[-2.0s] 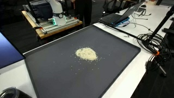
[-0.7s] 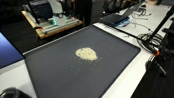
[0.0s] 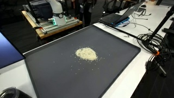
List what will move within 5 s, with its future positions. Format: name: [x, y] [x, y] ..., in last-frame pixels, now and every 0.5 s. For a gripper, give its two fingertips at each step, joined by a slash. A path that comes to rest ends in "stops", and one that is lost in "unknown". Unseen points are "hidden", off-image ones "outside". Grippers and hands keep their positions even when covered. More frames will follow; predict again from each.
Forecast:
gripper: [82, 12]/[90, 12] [83, 24]/[92, 25] [84, 26]/[92, 27] [87, 28]/[94, 29] [92, 32]/[98, 34] [95, 36]/[100, 38] [95, 38]/[100, 40] [98, 40]/[102, 41] [98, 43]/[102, 41] [97, 47]/[101, 42] [96, 50]/[101, 43]

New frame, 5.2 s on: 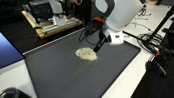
gripper: [94, 51]/[99, 43] [91, 54]/[96, 45] [92, 60]/[95, 49] [91, 61]/[95, 51] [87, 63]/[91, 52] [81, 64]/[84, 52] [78, 66]/[82, 55] [76, 62]/[81, 52] [73, 55]/[78, 46] [73, 49]/[78, 41] [76, 44]/[82, 38]

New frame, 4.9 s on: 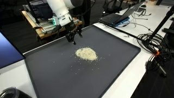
gripper: [76, 44]/[81, 38] [76, 44]/[82, 38] [73, 45]/[80, 39] [73, 45]/[79, 40] [75, 43]/[81, 39] [81, 41]/[85, 38] [86, 37]/[88, 35] [89, 33]/[90, 32] [93, 30]/[94, 28] [94, 33]/[96, 29] [93, 41]/[95, 35]

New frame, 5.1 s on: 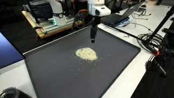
gripper: [93, 43]/[95, 37] [93, 51]/[94, 44] [93, 55]/[93, 49] [92, 58]/[92, 51] [91, 59]/[91, 54] [92, 58]/[92, 56] [92, 57]/[92, 56] [92, 57]/[92, 56] [92, 57]/[92, 56] [93, 58]/[93, 53] [92, 56]/[92, 49]

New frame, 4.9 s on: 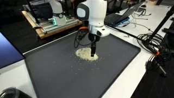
gripper: [92, 56]/[92, 50] [95, 51]/[94, 46] [97, 47]/[95, 44] [98, 45]/[95, 42] [99, 45]/[95, 42] [96, 48]/[94, 42] [95, 47]/[93, 39] [92, 49]/[91, 40] [90, 53]/[88, 43] [87, 56]/[86, 46] [87, 59]/[85, 48]

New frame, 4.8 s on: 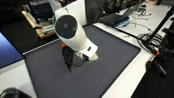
gripper: [87, 58]/[85, 47] [86, 61]/[84, 51] [83, 64]/[81, 54] [81, 60]/[79, 51] [80, 52]/[78, 44] [79, 47]/[78, 40] [78, 46]/[79, 40] [79, 44]/[82, 38] [81, 41]/[86, 35] [83, 39]/[85, 34] [81, 37]/[85, 33]

